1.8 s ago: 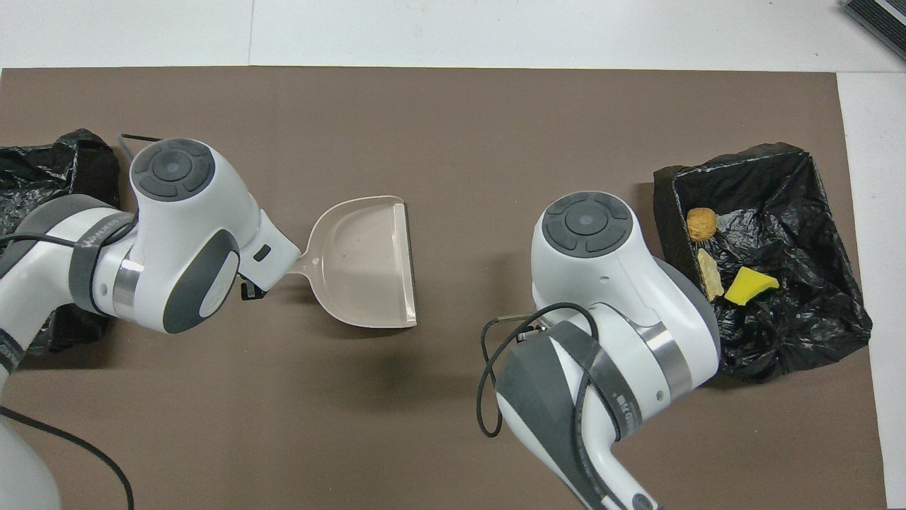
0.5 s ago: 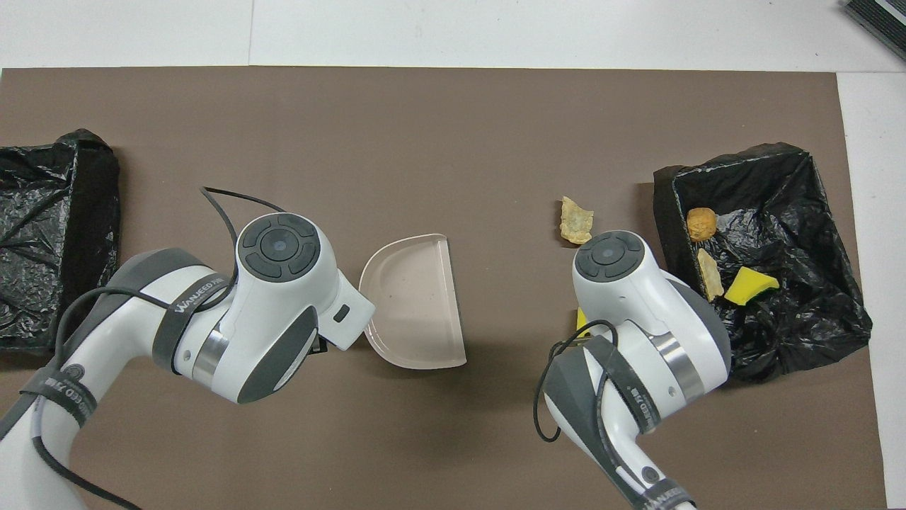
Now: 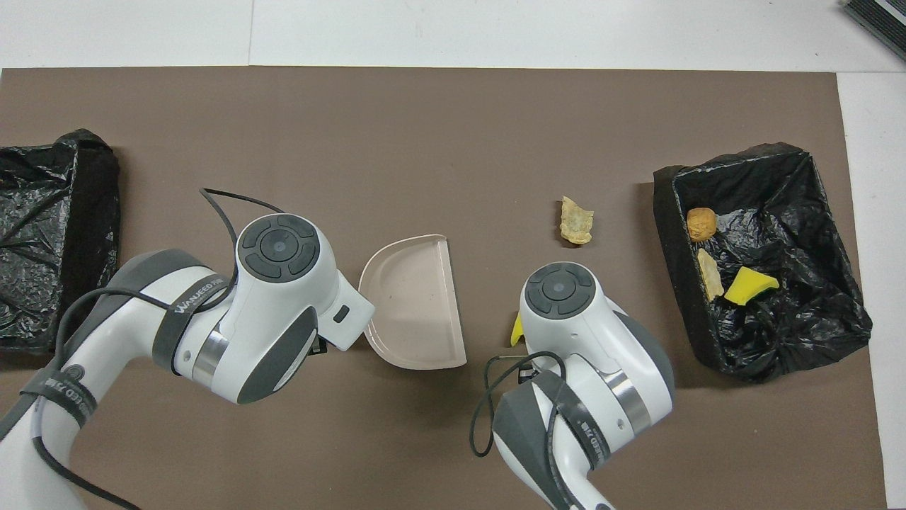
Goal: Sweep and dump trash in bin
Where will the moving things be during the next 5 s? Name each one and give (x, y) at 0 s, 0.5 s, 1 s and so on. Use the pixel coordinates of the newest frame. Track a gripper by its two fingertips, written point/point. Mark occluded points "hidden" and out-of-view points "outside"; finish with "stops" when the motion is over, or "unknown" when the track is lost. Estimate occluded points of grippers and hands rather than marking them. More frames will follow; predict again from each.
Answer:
beige dustpan: (398, 305) (394, 307) (368, 306) (376, 298) (378, 297) (379, 299) (380, 301) (382, 303) (383, 309) stops
beige hand brush: hidden (484, 357) (424, 342) (439, 322) (480, 345) hidden hidden (598, 425) (564, 406) (519, 379) (472, 368)
notched yellow sponge piece: hidden (462, 327) (383, 344) (393, 330) (395, 331) (396, 333) (396, 335) (398, 337) (398, 343) stops
yellow sponge piece: (528, 327) (480, 299) (407, 281) (417, 258) (477, 287) (558, 337) (558, 337) (558, 337) (540, 328) (514, 314) (475, 300)
small striped croissant: hidden hidden hidden hidden hidden (571, 382) (571, 382) (571, 382) (546, 372) (509, 356) (456, 342)
robot's left gripper: (318, 324)/(316, 306) (316, 328)/(314, 310) (291, 319)/(291, 301) (299, 310)/(299, 292) (301, 309)/(300, 291) (302, 311)/(301, 294) (302, 312)/(301, 295) (304, 314)/(304, 297) (306, 317)/(306, 299) (304, 323)/(305, 305) (306, 327)/(306, 309)
robot's right gripper: (576, 392)/(561, 392) (497, 399)/(482, 398) (427, 383)/(412, 381) (440, 367)/(424, 363) (485, 387)/(468, 384) (568, 430)/(551, 427) (605, 463)/(589, 459) (604, 473)/(588, 467) (546, 460)/(533, 452) (510, 420)/(496, 412) (461, 404)/(448, 397)

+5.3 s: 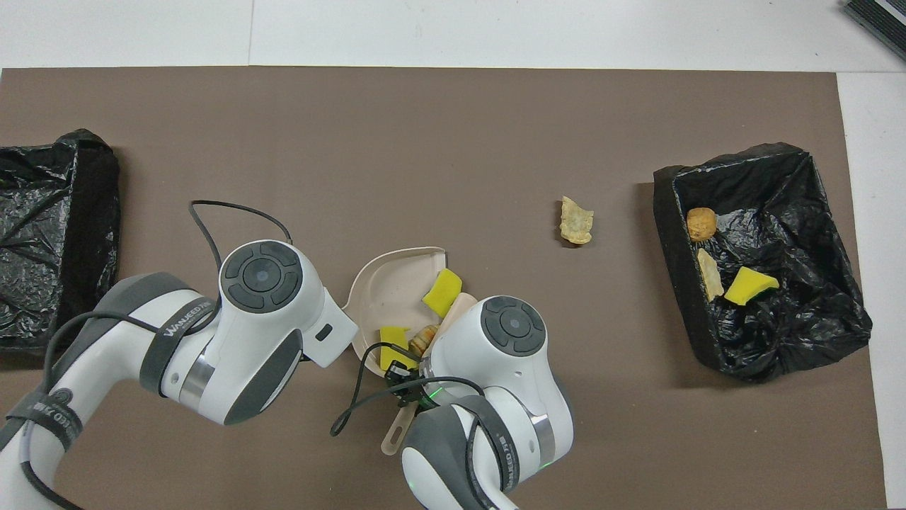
beige dustpan: (384, 316) (374, 313) (372, 303) (383, 292) (390, 290) (392, 288) (397, 291) (392, 296) (383, 292) stops
beige hand brush: (432, 371) (384, 350) (416, 340) hidden hidden (558, 273) (513, 297) (464, 314) (446, 323) (442, 324) (455, 326)
notched yellow sponge piece: (398, 350) (367, 319) (367, 310) (374, 304) (381, 304) (381, 304) (386, 308) (379, 312) (372, 305) (375, 300) (379, 300)
yellow sponge piece: (443, 292) (391, 269) (392, 269) (389, 255) (393, 253) (393, 252) (396, 255) (391, 259) (385, 254) (391, 248) (396, 248)
small striped croissant: (423, 340) hidden (398, 303) (403, 293) (409, 292) (410, 291) (412, 295) (403, 299) (397, 297) (402, 293) (408, 294)
pale bread chunk: (576, 221) (576, 221) (576, 221) hidden (579, 217) (557, 227) (493, 251) (435, 266) (413, 273) (419, 275) (429, 278)
robot's right gripper: (419, 409)/(405, 401) (370, 390)/(356, 383) (416, 380)/(400, 374) (540, 331)/(523, 328) (632, 289)/(616, 292) (613, 298)/(598, 302) (543, 330)/(529, 333) (477, 352)/(463, 353) (454, 367)/(439, 367) (449, 365)/(433, 364) (460, 371)/(442, 370)

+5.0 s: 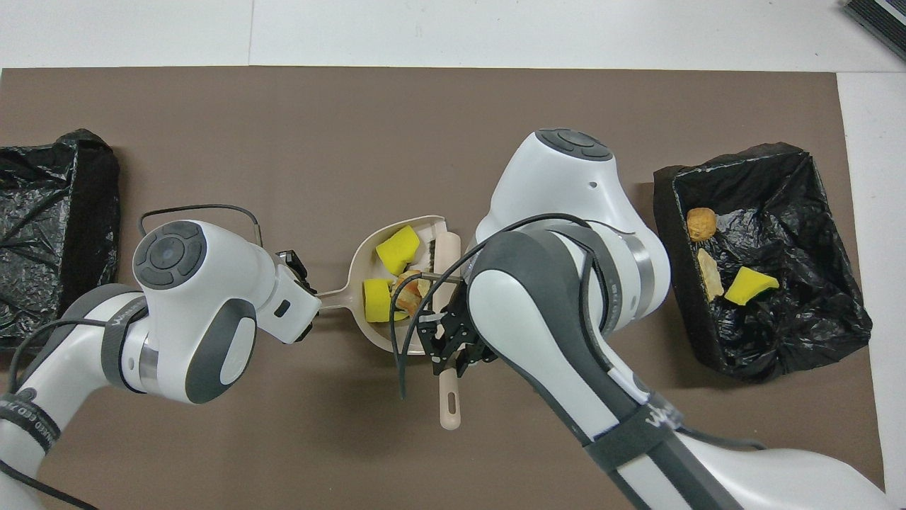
beige dustpan: (382, 288) (370, 281) (309, 247) (236, 230) (151, 225) (75, 217) (56, 215) (50, 214) (20, 201) hidden hidden
beige hand brush: (447, 327) (523, 310) (545, 299) (471, 331) hidden hidden hidden hidden (395, 422) stops
notched yellow sponge piece: (381, 300) (360, 293) (302, 262) (233, 248) (148, 246) (73, 240) (51, 238) (42, 237) (3, 231) hidden hidden
yellow sponge piece: (398, 249) (378, 239) (320, 204) (252, 184) (166, 180) (88, 173) (67, 171) (57, 170) (3, 156) hidden hidden
small striped croissant: (411, 295) (387, 286) (328, 254) (258, 239) (174, 236) (102, 228) (82, 225) (71, 224) (11, 214) hidden hidden
pale bread chunk: (430, 279) (412, 272) (353, 236) (285, 216) (202, 210) (129, 198) (110, 197) (100, 196) (42, 190) (39, 220) (36, 248)
robot's left gripper: (312, 310)/(310, 293) (289, 300)/(288, 282) (229, 272)/(229, 254) (152, 257)/(153, 237) (60, 263)/(60, 243) outside outside outside outside outside outside
robot's right gripper: (455, 370)/(438, 368) (529, 358)/(511, 356) (550, 344)/(533, 341) (467, 378)/(450, 376) (391, 436)/(374, 435) (391, 466)/(375, 467) (394, 469)/(375, 470) (422, 423)/(363, 425) (474, 374)/(414, 373) (534, 324)/(474, 325) (617, 270)/(552, 268)

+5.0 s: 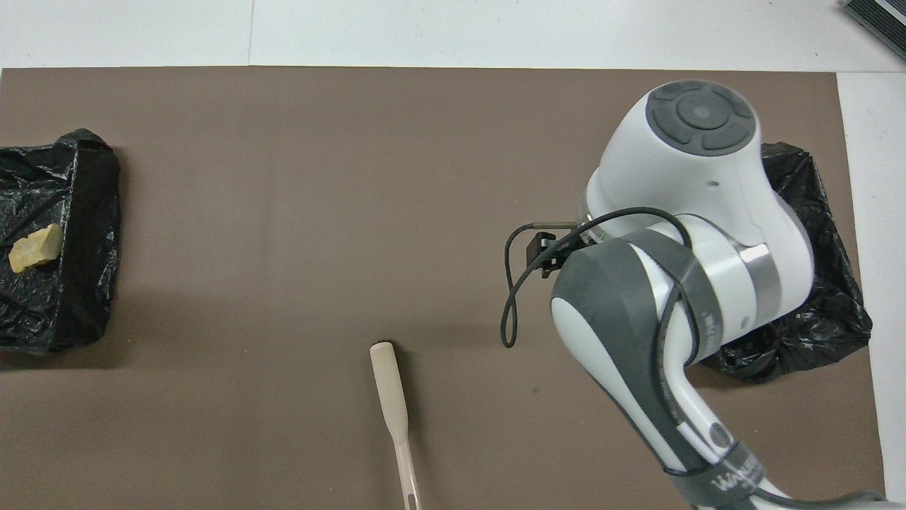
beige dustpan: hidden hidden hidden hidden hidden (70, 206) (180, 188) (290, 192) (367, 196) (395, 201) (395, 202)
robot's left gripper: outside outside outside outside outside outside (80, 231)/(71, 212) (233, 259)/(217, 247) (347, 269)/(329, 263) (387, 268)/(370, 266) (378, 250)/(323, 247)
robot's right gripper: (607, 274)/(543, 272) (667, 251)/(598, 246) (769, 255)/(692, 256) (823, 250)/(740, 248) (833, 250)/(750, 247) stops

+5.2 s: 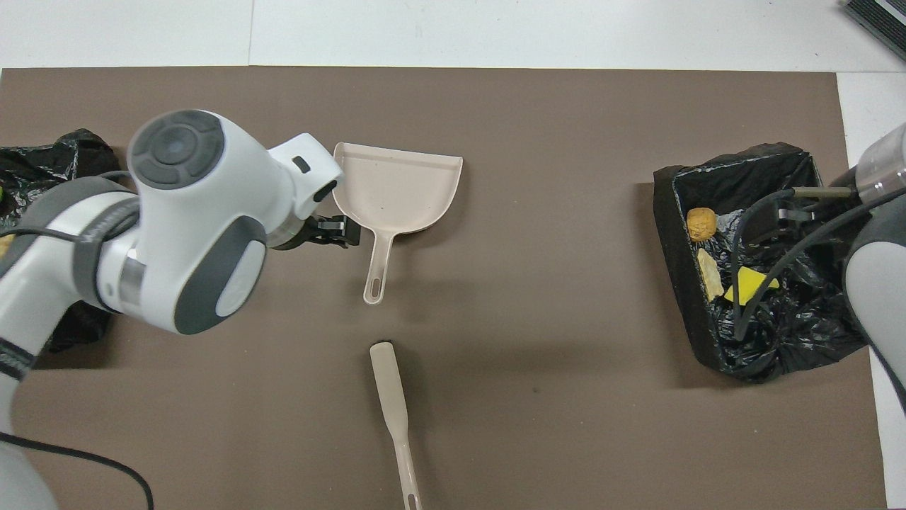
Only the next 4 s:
robot's left gripper: (342, 239)/(282, 235) (270, 228)/(204, 222) (197, 222)/(127, 215) (151, 237)/(70, 228) (135, 242)/(53, 230) stops
robot's right gripper: (834, 250)/(750, 247) (834, 250)/(750, 247) (834, 250)/(750, 247) (834, 250)/(750, 247) (834, 250)/(750, 247) (834, 250)/(750, 247) (836, 250)/(753, 246) (852, 252)/(771, 251) (872, 258)/(791, 261)

